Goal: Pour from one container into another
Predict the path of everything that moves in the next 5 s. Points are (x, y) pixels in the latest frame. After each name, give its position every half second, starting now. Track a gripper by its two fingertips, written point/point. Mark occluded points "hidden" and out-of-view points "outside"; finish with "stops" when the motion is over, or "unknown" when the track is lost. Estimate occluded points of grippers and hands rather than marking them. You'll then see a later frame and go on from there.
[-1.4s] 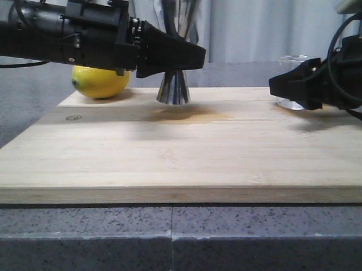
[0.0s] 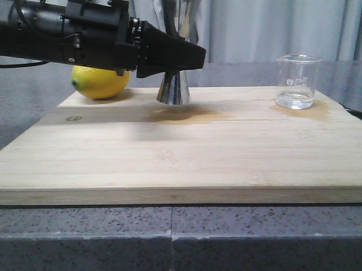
steel double-cone jigger: (178, 50) (178, 50) (178, 50) (178, 55) (177, 60) (176, 65) (173, 67) stops
robot's left gripper: (205, 56)/(207, 58) (205, 56)/(207, 58) (205, 56)/(207, 58) (205, 57)/(207, 59) (205, 73)/(207, 76) (205, 73)/(208, 76) (202, 69)/(211, 77) (176, 57)/(188, 65) (117, 30)/(129, 39) outside outside

